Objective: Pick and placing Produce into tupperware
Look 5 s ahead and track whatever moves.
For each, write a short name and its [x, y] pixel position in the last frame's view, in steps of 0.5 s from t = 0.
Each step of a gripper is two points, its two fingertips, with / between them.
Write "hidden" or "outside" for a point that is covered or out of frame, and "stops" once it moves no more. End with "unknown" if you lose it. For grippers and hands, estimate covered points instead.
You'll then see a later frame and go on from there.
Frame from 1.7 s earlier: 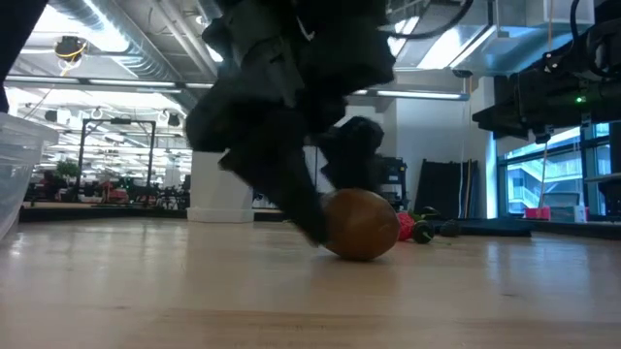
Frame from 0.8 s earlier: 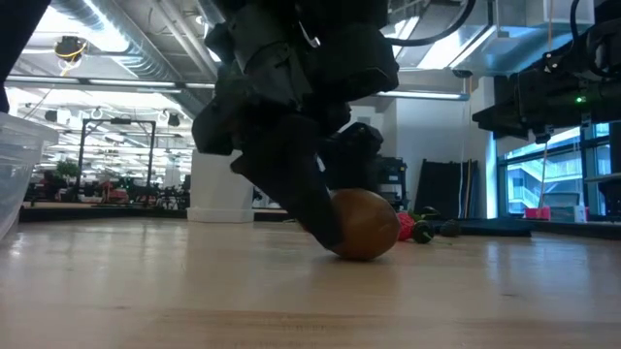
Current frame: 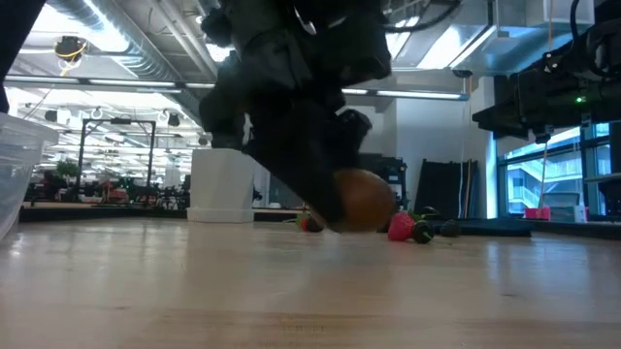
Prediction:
brown kiwi: [354, 201] [210, 126] [65, 51] hidden hidden hidden hidden hidden hidden hidden hidden
robot's left gripper: [364, 210]/[338, 218] [271, 138]/[243, 127] [95, 45]/outside outside outside outside outside outside outside [218, 34]/outside [306, 42]/[308, 19]

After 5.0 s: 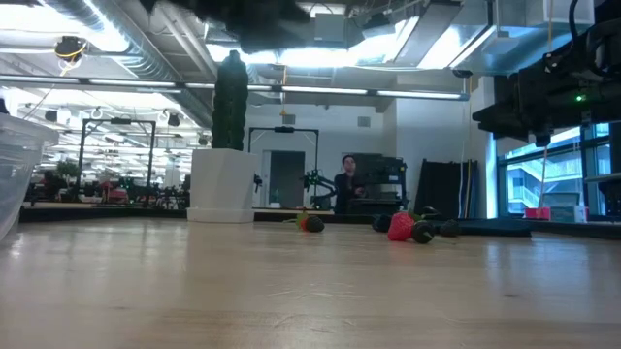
small red strawberry: [305, 222] [305, 222] [303, 222] [294, 223] [281, 226] stops
robot's left gripper: [306, 42]/[308, 19] [321, 139]/[326, 129] [336, 191]/[346, 186] [334, 223]/[343, 221] [320, 228]/[330, 227] [320, 228]/[329, 228] [322, 227]/[333, 226] [320, 232]/[333, 228] [312, 236]/[323, 234] stops

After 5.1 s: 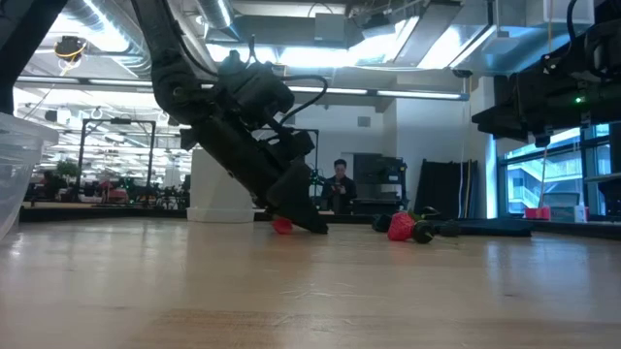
robot's left gripper: [313, 236]/[322, 239] [317, 232]/[323, 234] [324, 227]/[329, 227] [296, 131]/[296, 126] [97, 12]/outside outside outside [49, 95]/[18, 66] [234, 102]/[232, 91] [257, 134]/[261, 124] [277, 143]/[276, 136]

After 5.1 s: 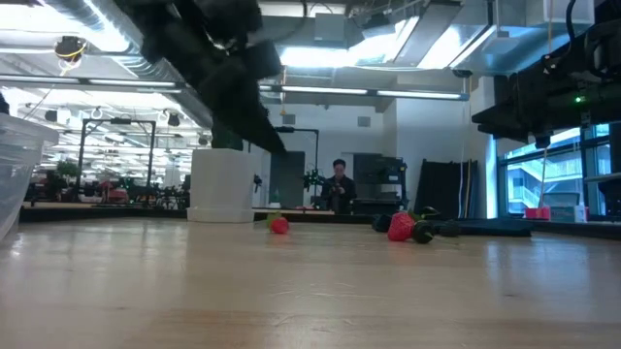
small red strawberry: [278, 225] [278, 225] [279, 225] [279, 225] [279, 225] [279, 226] [275, 214] [251, 152] [237, 115] hidden hidden
robot's left gripper: [285, 153]/[282, 148] [296, 200]/[286, 205] [290, 230]/[281, 237] [286, 233]/[278, 240] [284, 235]/[278, 240] [284, 236]/[278, 241] [284, 237]/[280, 239] [283, 209]/[279, 208] [209, 35]/[200, 23] outside outside

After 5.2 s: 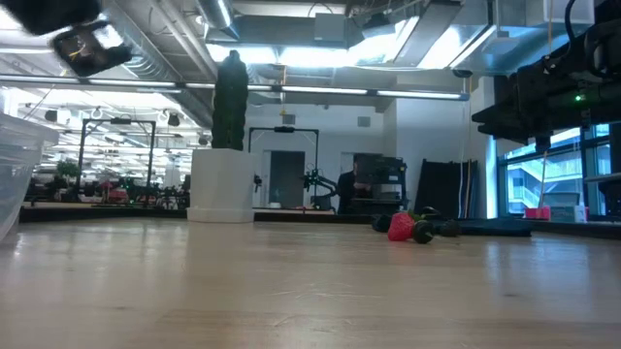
dark blackberry: hidden hidden hidden hidden hidden hidden [20, 239] [88, 242] [89, 242] [89, 242] [80, 220]
clear plastic tupperware: [17, 173] [17, 173] [17, 173] [17, 173] [19, 173] [28, 176] [42, 179] [68, 179] [70, 179] [70, 179] [70, 166]
robot's left gripper: [27, 22]/[12, 7] outside outside outside outside outside outside outside outside outside outside

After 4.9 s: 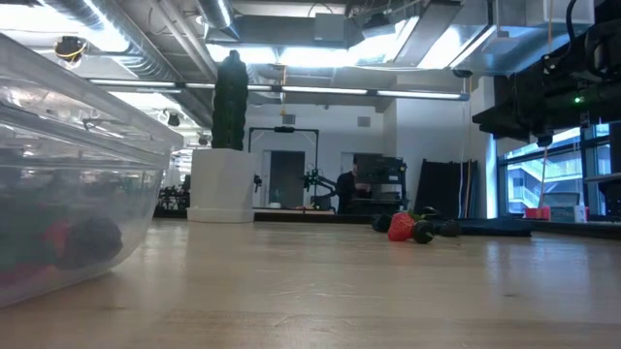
dark blackberry: [89, 242] [44, 131] hidden hidden hidden [8, 238] [8, 238] [6, 238] [8, 239] stops
clear plastic tupperware: [70, 179] [70, 111] [68, 109] [68, 109] [73, 122] [78, 174] [78, 174] [77, 174] [79, 174] stops

